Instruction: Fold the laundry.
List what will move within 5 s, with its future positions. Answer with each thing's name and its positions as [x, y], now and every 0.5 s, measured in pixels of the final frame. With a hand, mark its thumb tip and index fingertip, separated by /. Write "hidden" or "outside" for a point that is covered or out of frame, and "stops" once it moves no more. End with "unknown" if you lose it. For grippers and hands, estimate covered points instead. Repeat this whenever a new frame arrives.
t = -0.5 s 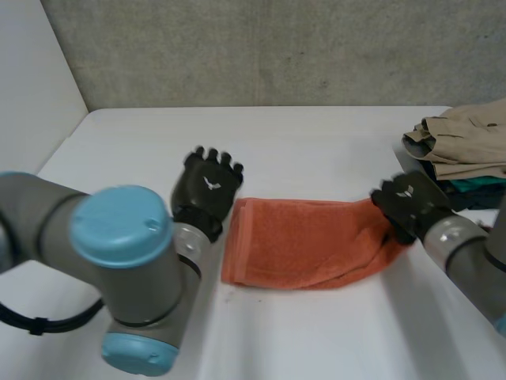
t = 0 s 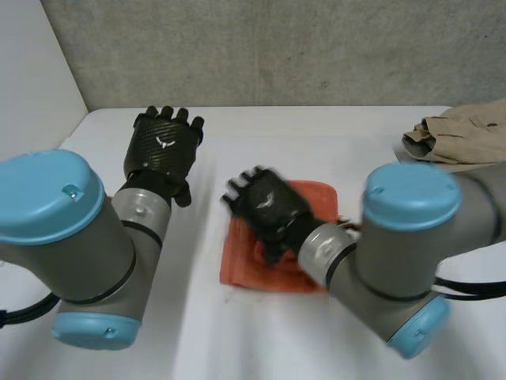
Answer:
orange towel: [280, 236] [277, 237] [274, 238] [272, 240] [270, 243] [266, 234] [261, 224] [257, 215] [331, 186] [405, 156] [479, 127]
left robot hand: [183, 202]/[198, 120] [201, 232]/[219, 158] [219, 262]/[239, 196] [231, 277]/[251, 218] [235, 269]/[251, 215] [236, 251]/[260, 189] [237, 233]/[268, 164] [239, 215]/[276, 139] [240, 212]/[276, 135] [241, 210]/[276, 131] [242, 207]/[276, 127]
right robot hand: [269, 260]/[225, 199] [281, 260]/[245, 200] [293, 260]/[265, 201] [299, 262]/[279, 204] [298, 267]/[282, 210] [288, 261]/[271, 208] [278, 255]/[259, 207] [267, 249]/[247, 206] outside outside outside

